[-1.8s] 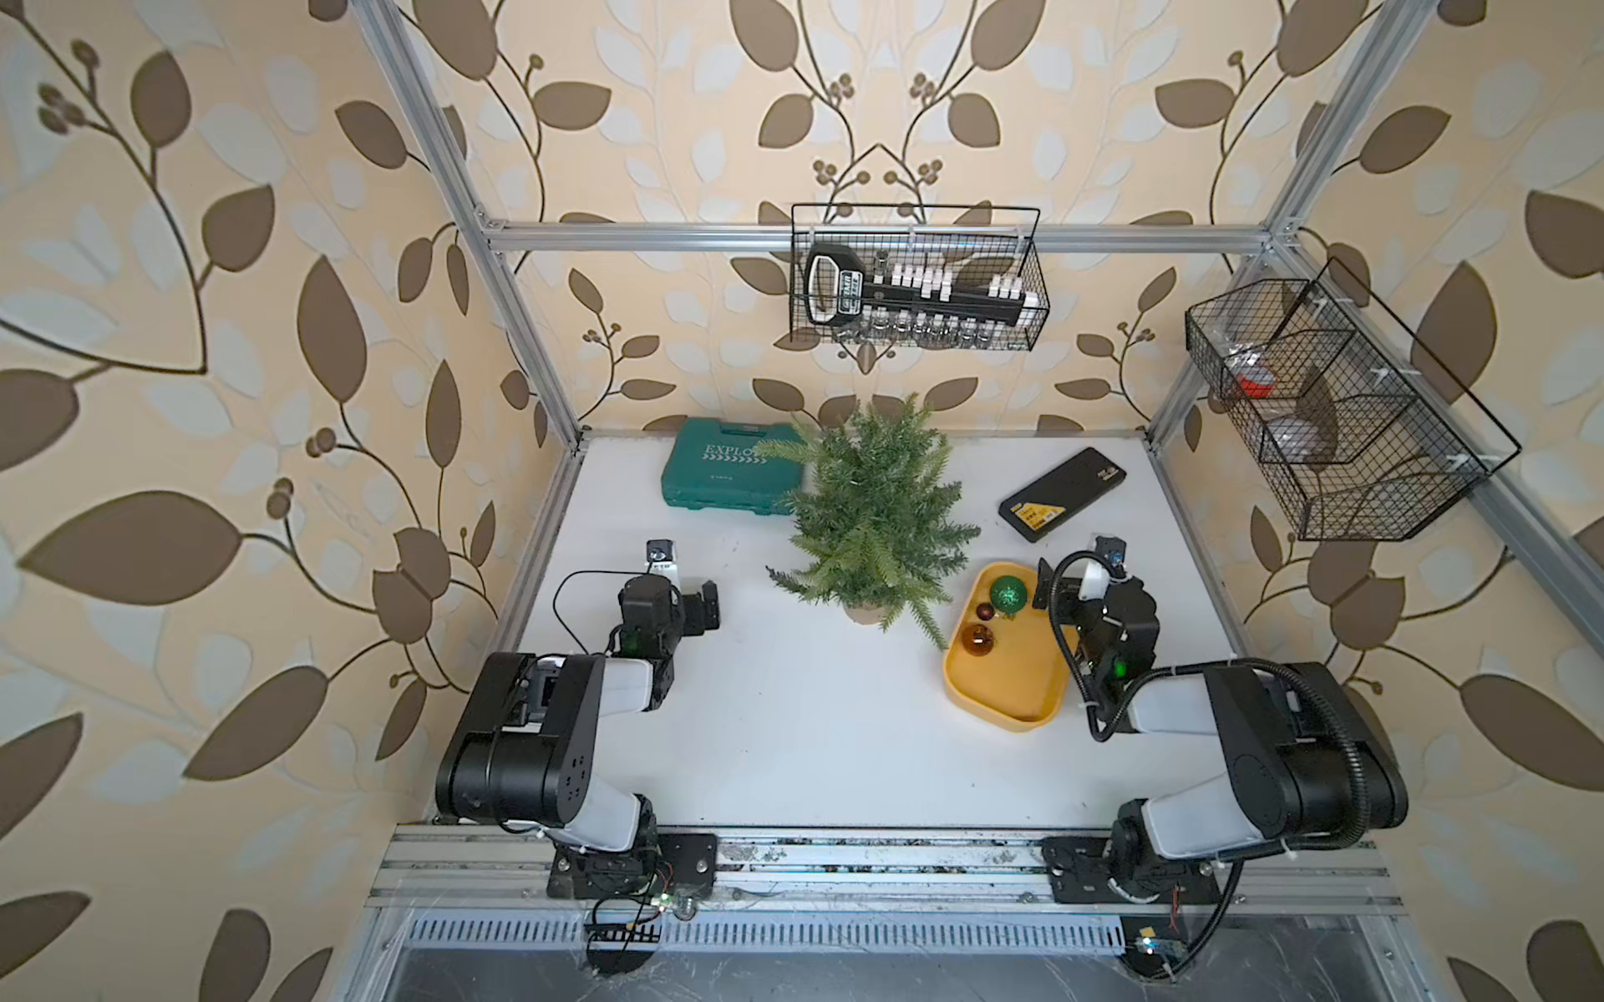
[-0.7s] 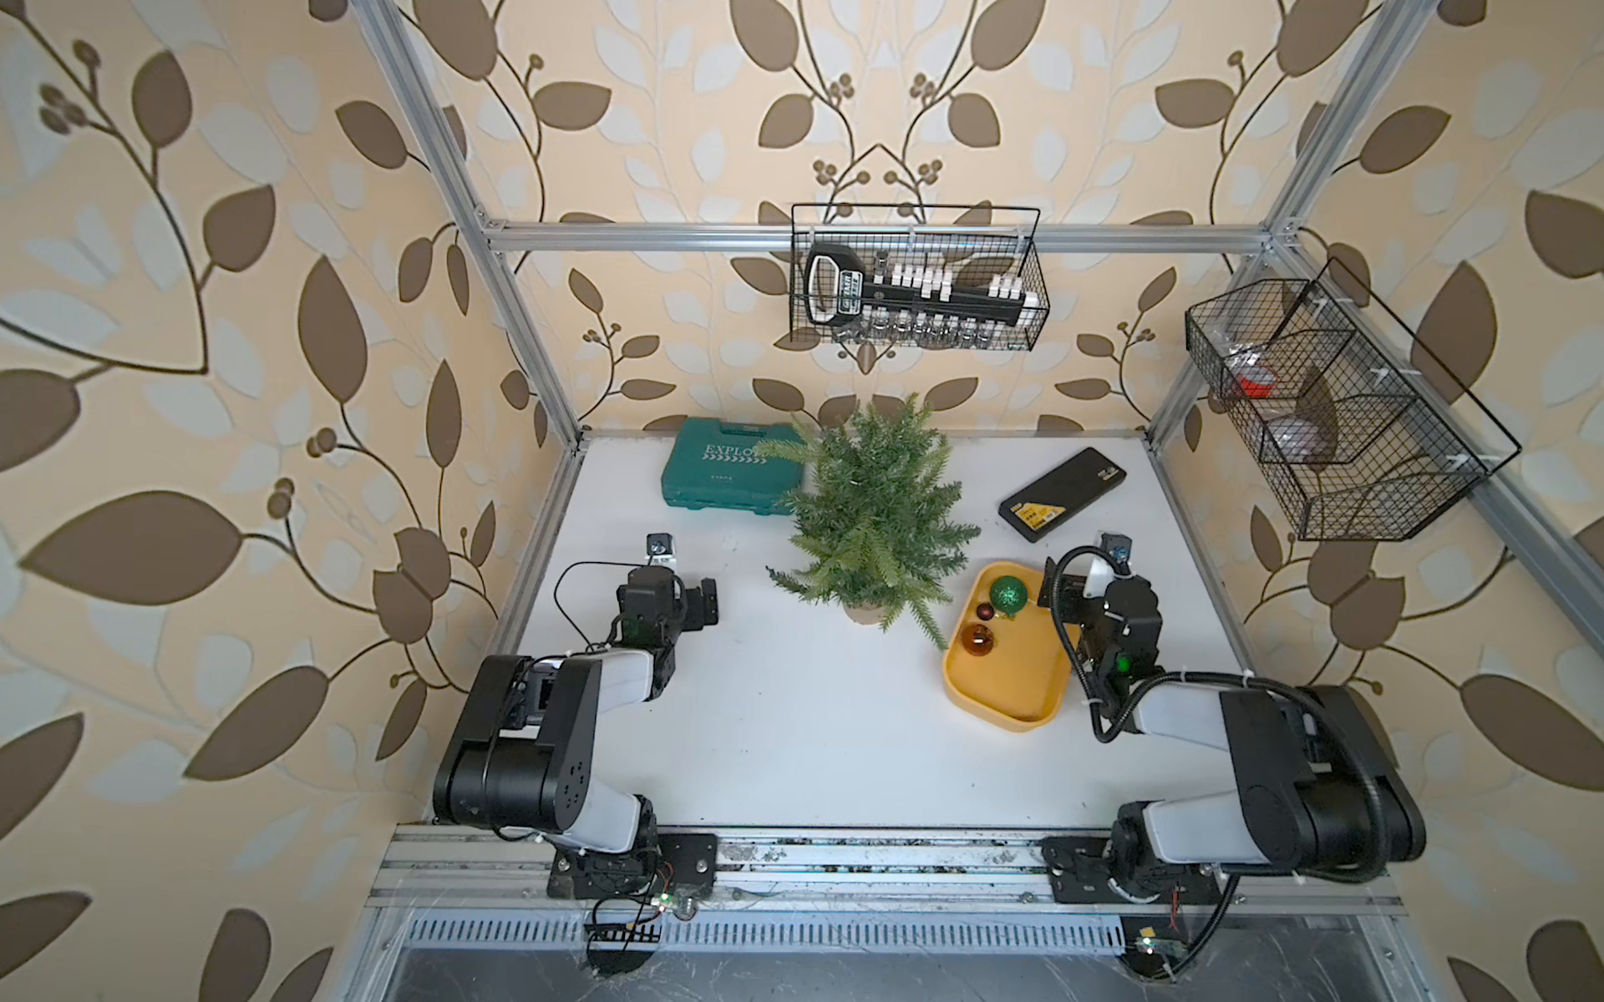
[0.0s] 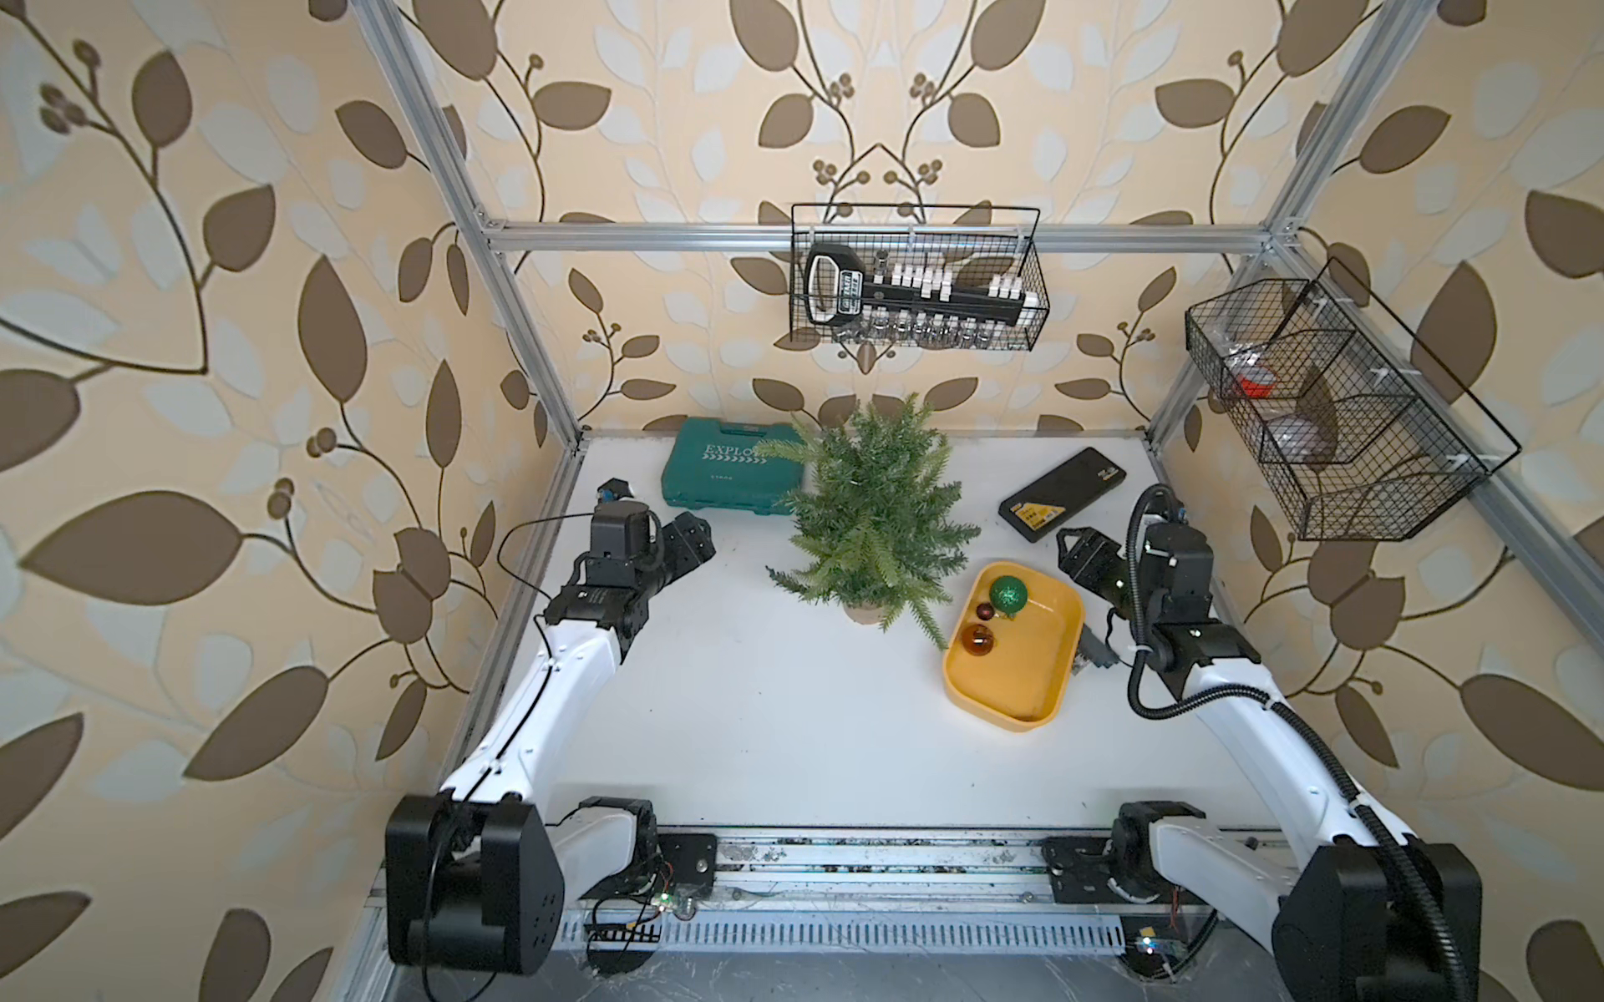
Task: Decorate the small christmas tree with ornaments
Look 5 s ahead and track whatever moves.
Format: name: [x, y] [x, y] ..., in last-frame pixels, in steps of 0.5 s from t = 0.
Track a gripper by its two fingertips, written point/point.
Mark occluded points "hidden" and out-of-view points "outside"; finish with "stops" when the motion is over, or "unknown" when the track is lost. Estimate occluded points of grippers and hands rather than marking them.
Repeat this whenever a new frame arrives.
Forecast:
green glitter ball ornament: [1007, 594] [1007, 594] hidden hidden hidden [1030, 559] [1014, 535] [998, 512] [982, 492] stops
robot's left gripper: [666, 551]/[707, 527] [741, 664]/[776, 647] [746, 687]/[783, 669] [746, 693]/[782, 674] [750, 692]/[785, 673] [764, 662]/[793, 650] [775, 610]/[797, 605] [824, 566]/[850, 567] [870, 535]/[898, 542] [934, 562]/[965, 586] [932, 544]/[956, 559]
robot's right gripper: [1061, 534]/[1095, 554] [1000, 583]/[1042, 596] [993, 588]/[1037, 597] [991, 596]/[1033, 603] [995, 595]/[1027, 600] [1015, 557]/[1047, 564] [996, 541]/[1023, 541] [972, 525]/[996, 521] [963, 503]/[981, 495] [952, 493]/[970, 489] [955, 492]/[973, 488]

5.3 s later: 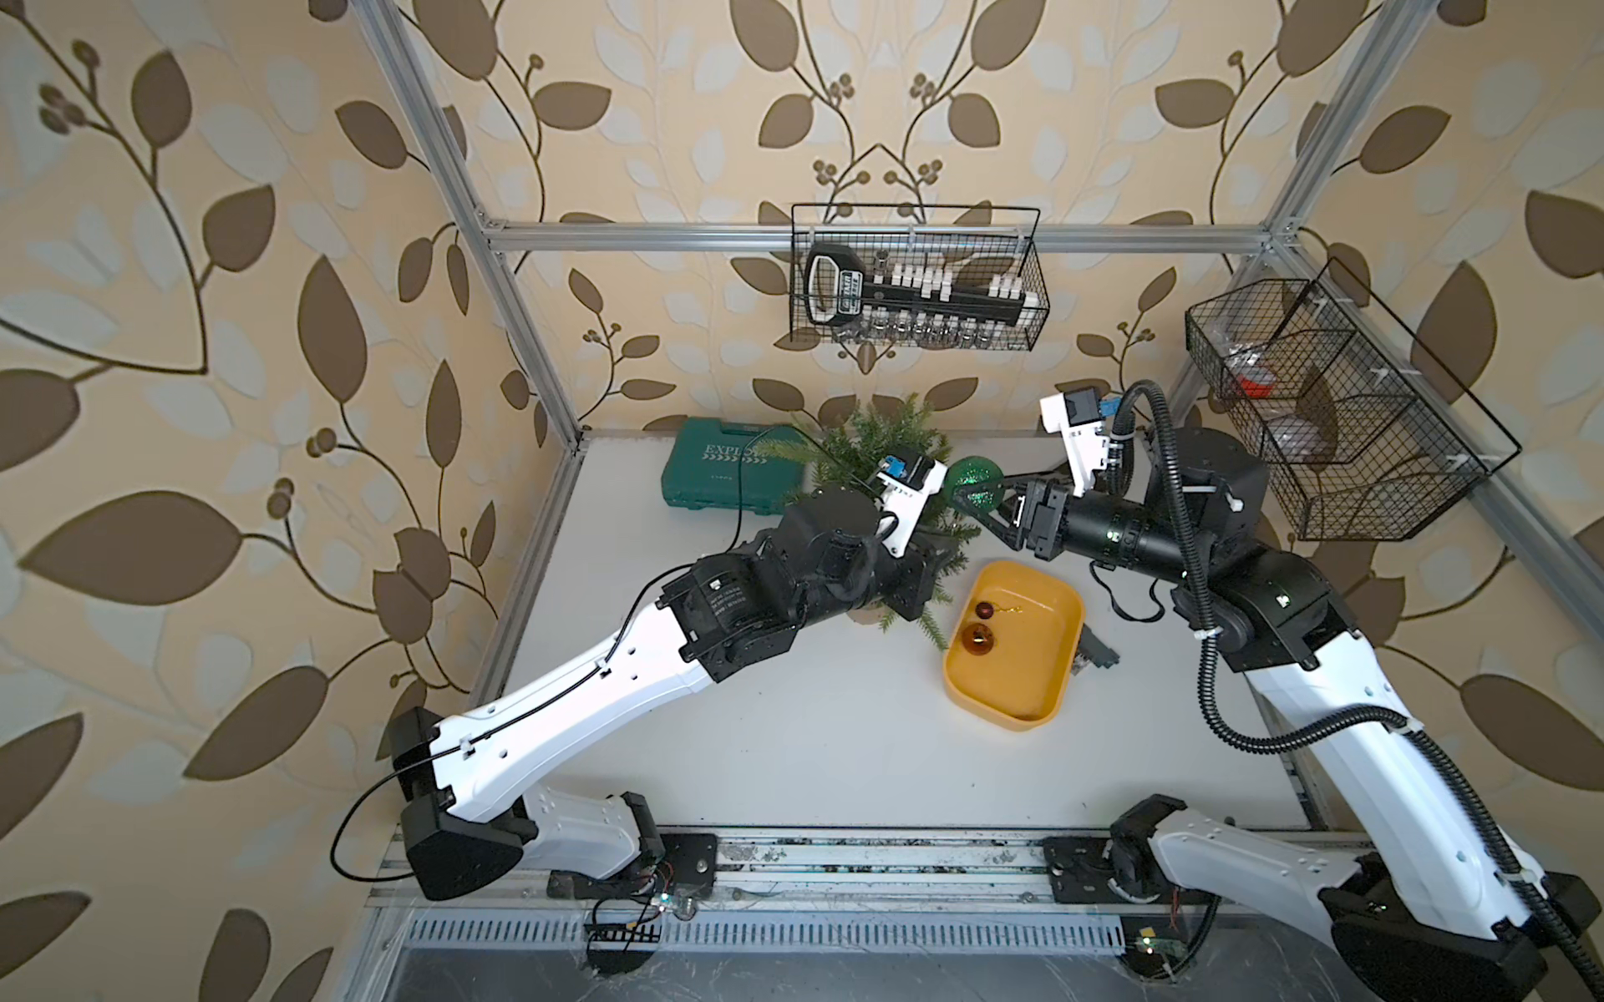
green glitter ball ornament: [975, 483] [977, 481] [962, 479] [952, 470] [948, 462] [947, 458] [947, 456] [945, 458] [950, 467] [965, 460] [957, 453]
robot's left gripper: [943, 540]/[956, 547] [946, 541]/[948, 542] [924, 532]/[926, 533] [902, 522]/[904, 523] [904, 511]/[906, 512] stops
robot's right gripper: [957, 492]/[974, 488] [961, 489]/[980, 485] [940, 490]/[958, 487] [932, 476]/[952, 475] [929, 465]/[951, 466] [925, 462]/[949, 463] [927, 457]/[952, 459] [926, 460]/[951, 462] [929, 472]/[954, 474] [943, 462]/[968, 464] [935, 457]/[960, 458]

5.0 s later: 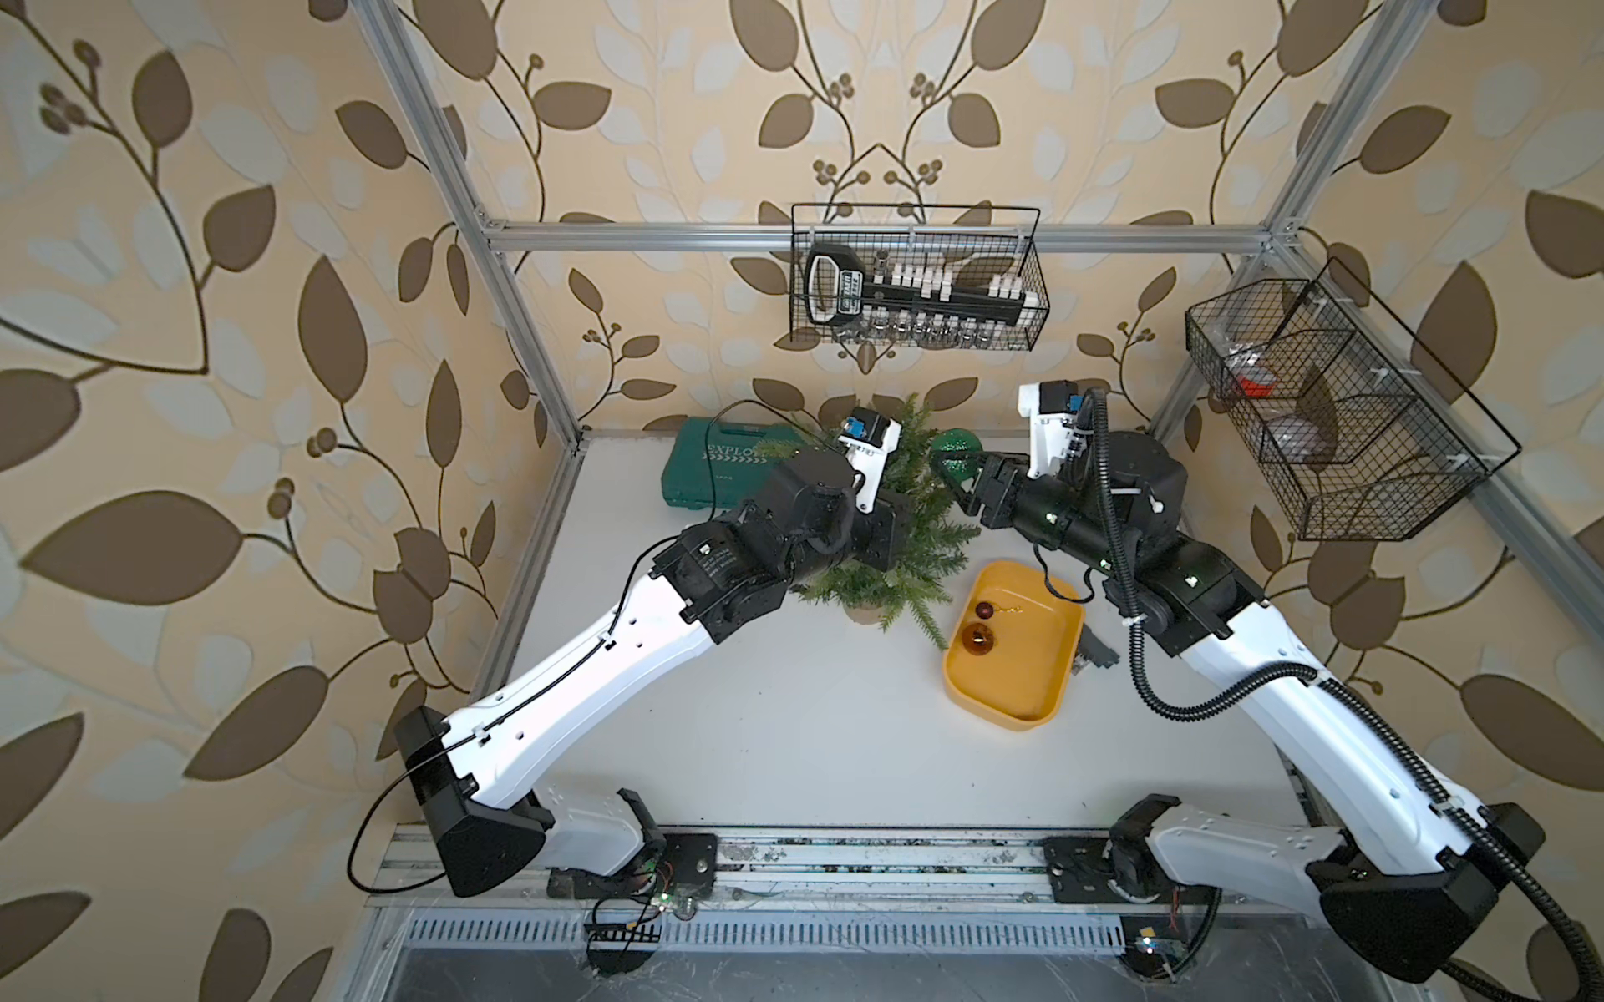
robot's left gripper: [906, 502]/[908, 503] [900, 494]/[902, 495] [903, 498]/[907, 499] [900, 495]/[921, 503] [909, 503]/[942, 521] [920, 508]/[927, 512] [919, 503]/[920, 504] [904, 496]/[926, 509] [914, 502]/[939, 518] [925, 503]/[927, 505] [915, 495]/[917, 496]

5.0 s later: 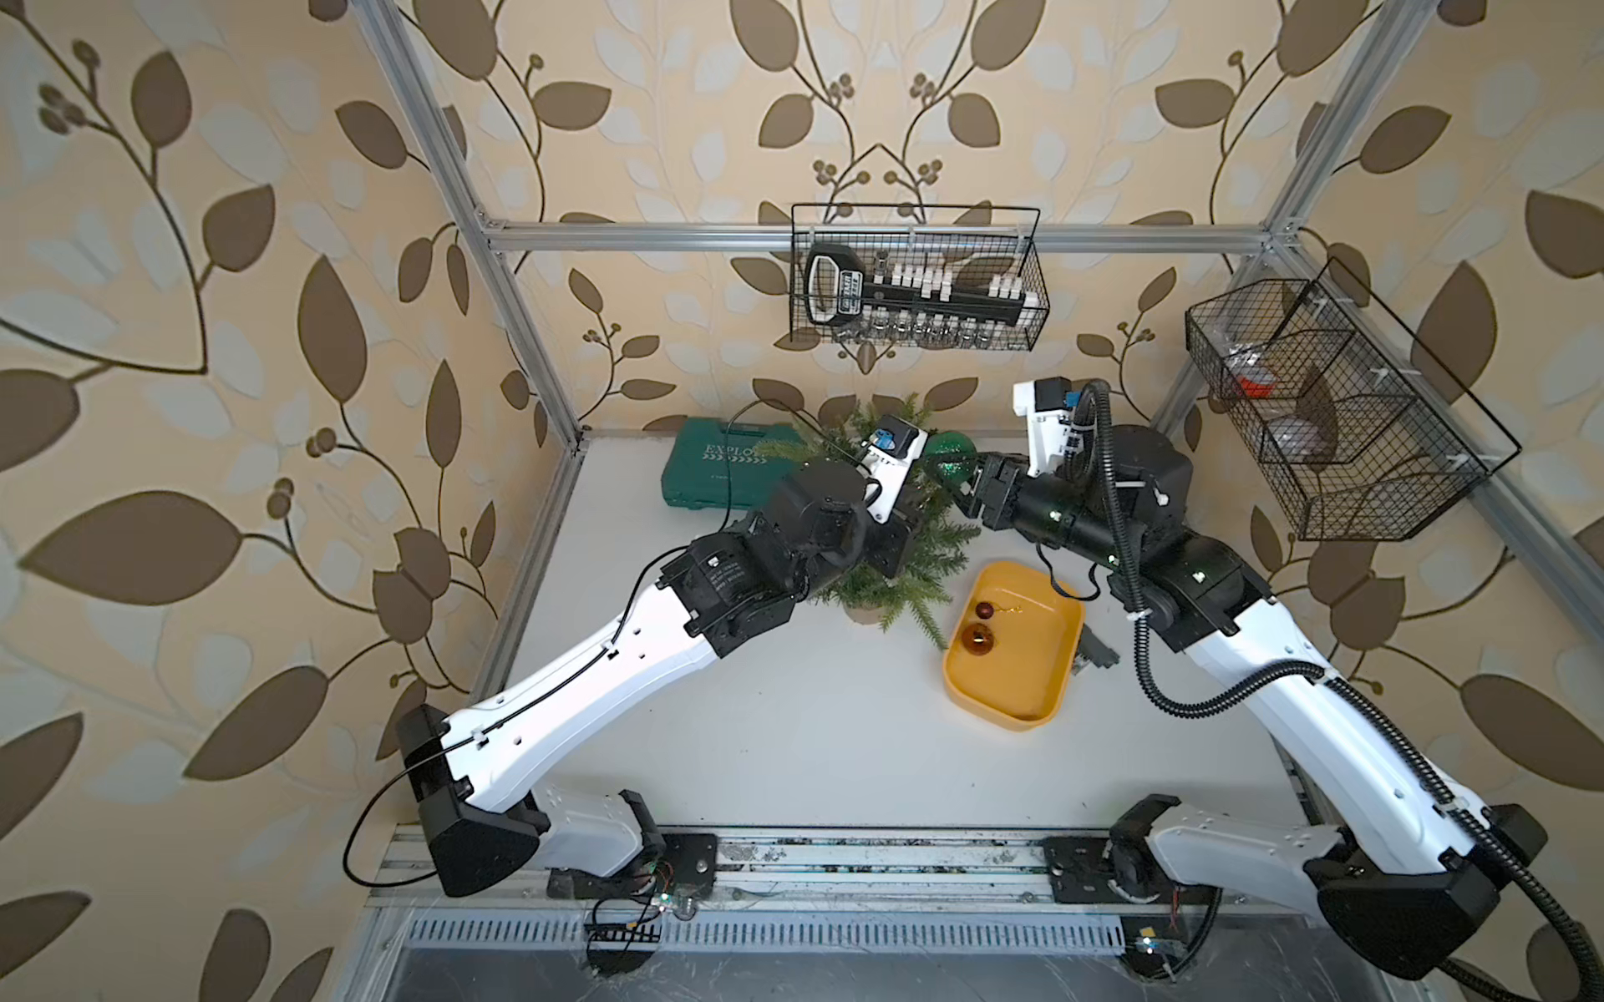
green glitter ball ornament: [950, 458] [947, 453] [940, 448] [942, 450] [950, 455] [951, 470] [946, 517] stops
robot's left gripper: [916, 495]/[918, 496] [911, 493]/[913, 494] [899, 482]/[901, 483] [898, 482]/[905, 485] [895, 481]/[923, 495] [892, 471]/[918, 482] [887, 469]/[913, 480] [889, 473]/[921, 487] [892, 481]/[935, 501] [818, 561]/[860, 581] [767, 618]/[809, 630]
robot's right gripper: [930, 461]/[952, 462] [929, 455]/[952, 457] [921, 450]/[945, 452] [926, 450]/[951, 453] [932, 455]/[956, 459] [935, 461]/[959, 466] [943, 468]/[974, 475] [973, 473]/[1004, 481] [1004, 529]/[1036, 537] [988, 601]/[1025, 615] [978, 631]/[1017, 646]

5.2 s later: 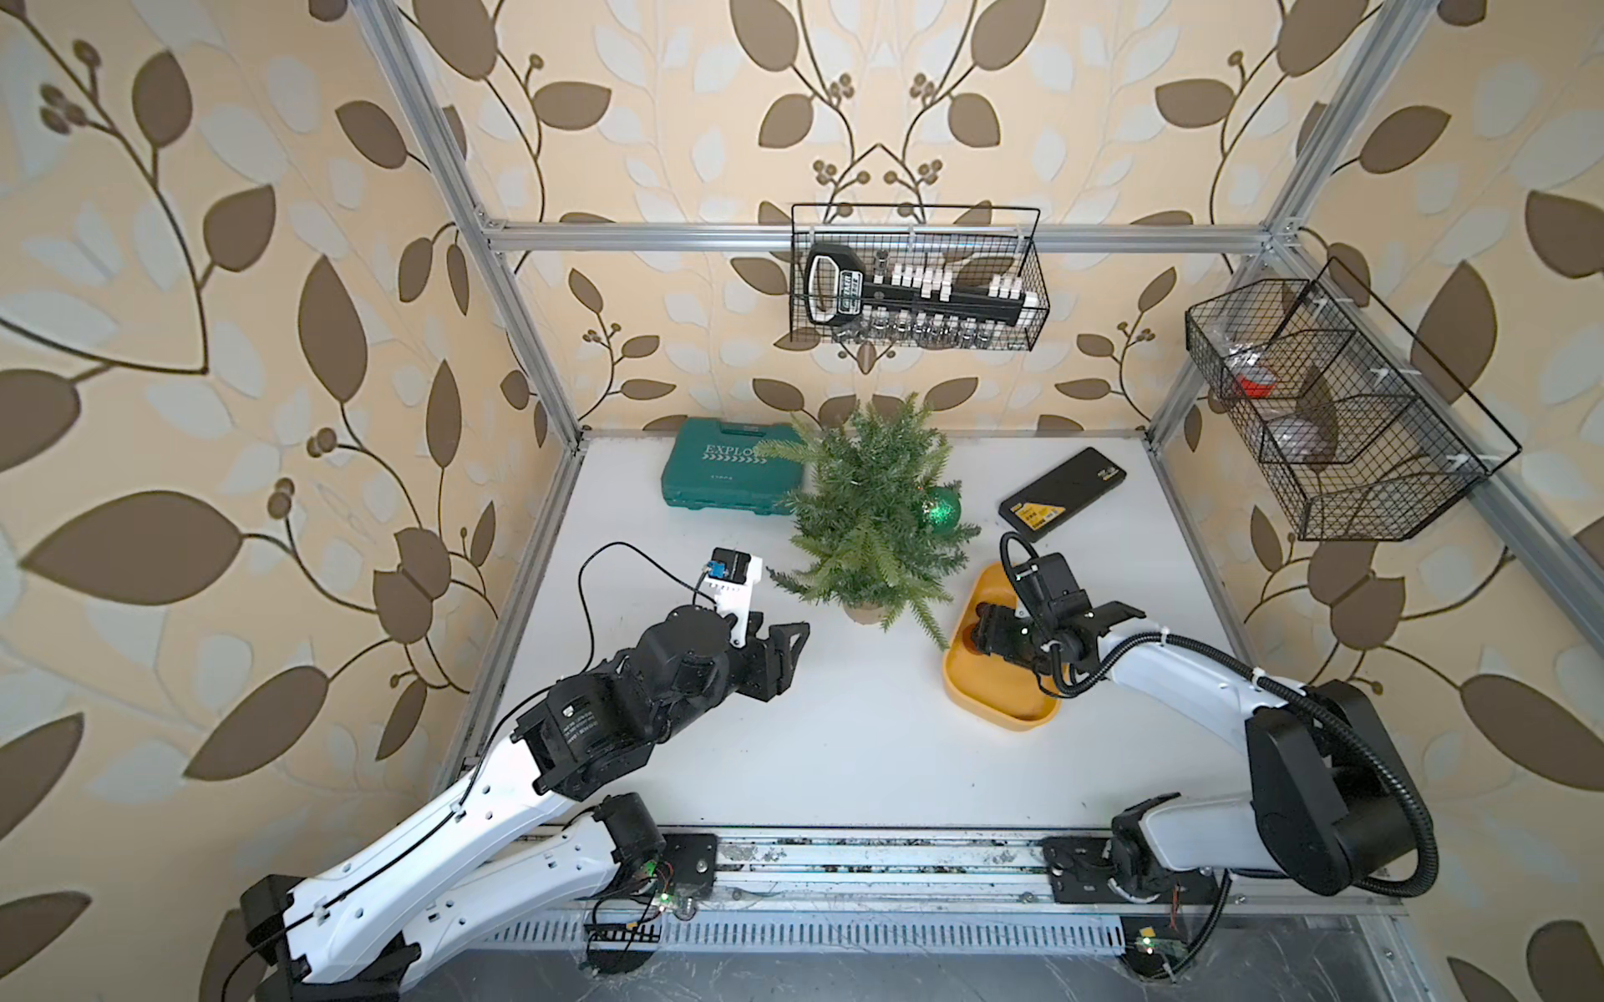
shiny copper ball ornament: [977, 639] hidden hidden hidden hidden hidden hidden [1036, 549] [1012, 512] [961, 471] [929, 461]
robot's left gripper: [765, 619]/[807, 630] [763, 623]/[805, 633] [764, 624]/[806, 634] [764, 624]/[806, 634] [764, 624]/[806, 634] [766, 624]/[808, 634] [767, 624]/[809, 634] [777, 615]/[817, 625] [794, 564]/[833, 577] [836, 504]/[871, 515] [856, 496]/[892, 510]
robot's right gripper: [975, 636]/[1012, 649] [994, 620]/[1034, 632] [988, 619]/[1026, 628] [999, 621]/[1036, 629] [998, 632]/[1035, 637] [1005, 627]/[1034, 630] [1010, 580]/[1037, 588] [1026, 551]/[1048, 558] [988, 508]/[1005, 508] [936, 460]/[951, 460] [906, 447]/[920, 450]

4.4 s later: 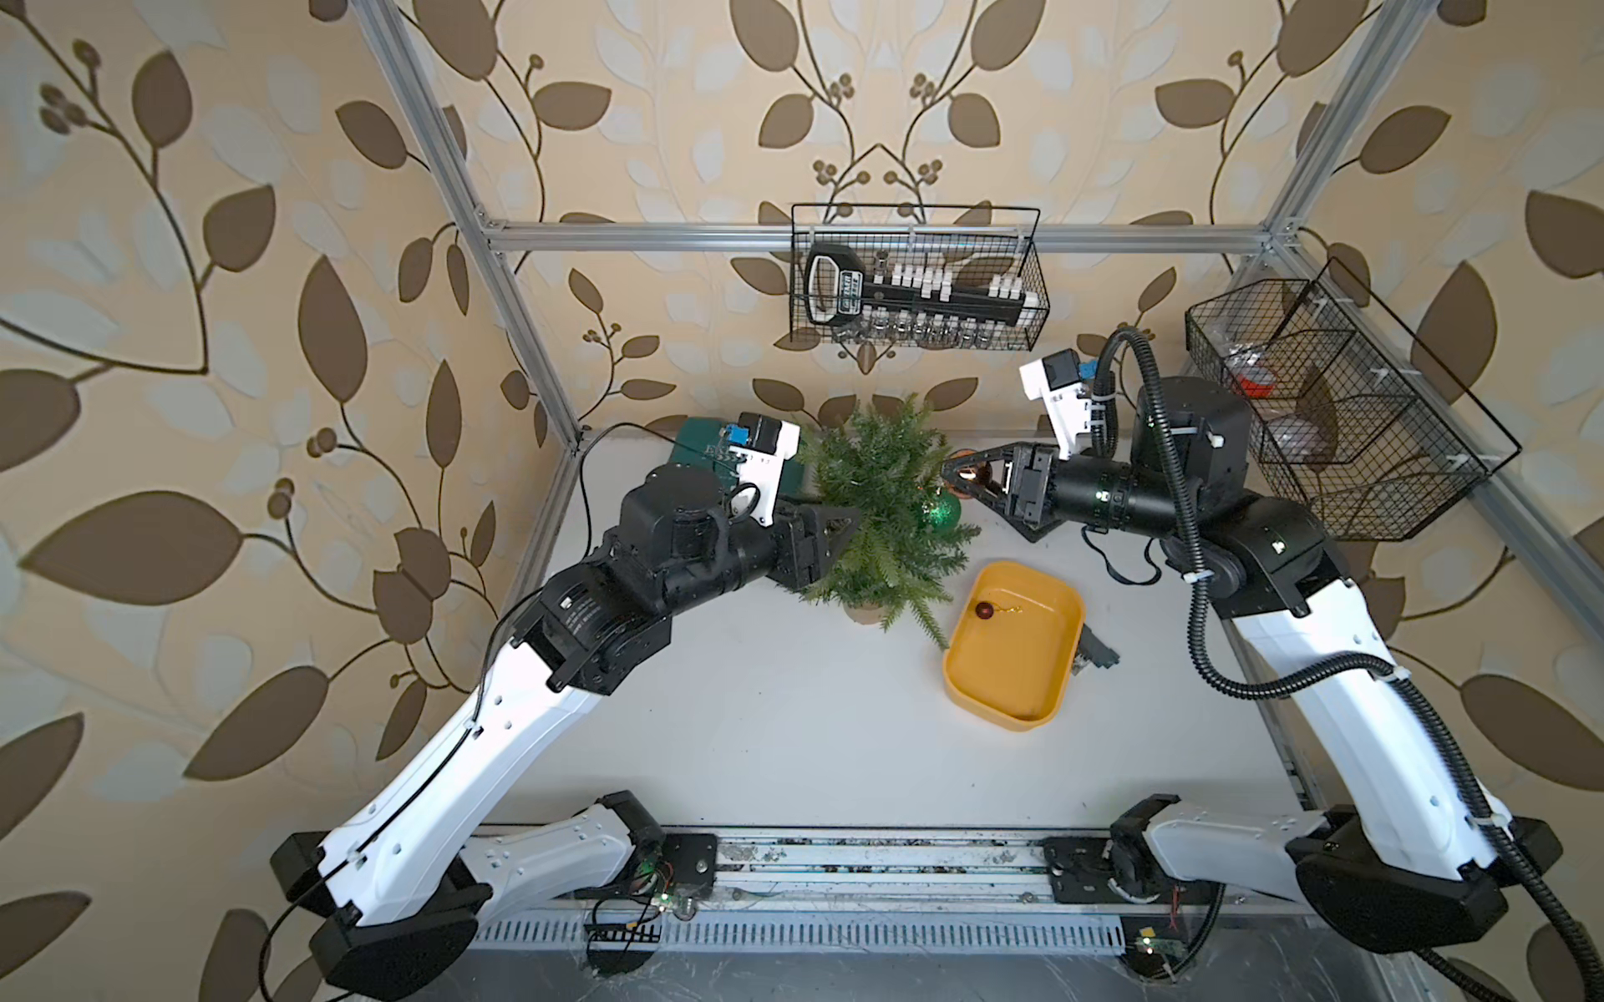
shiny copper ball ornament: [967, 473] [935, 463] [923, 452] [925, 441] [932, 437] [935, 436] [934, 437] [932, 438] stops
robot's left gripper: [825, 507]/[861, 518] [851, 499]/[888, 512] [867, 486]/[904, 499] [865, 480]/[897, 490] [865, 479]/[898, 489] [869, 467]/[900, 477] [878, 461]/[905, 470] [892, 464]/[894, 465] [886, 461]/[888, 461] [875, 462]/[897, 470] [890, 472]/[906, 478]
robot's right gripper: [945, 467]/[960, 467] [909, 448]/[923, 450] [898, 444]/[912, 448] [902, 432]/[918, 438] stops

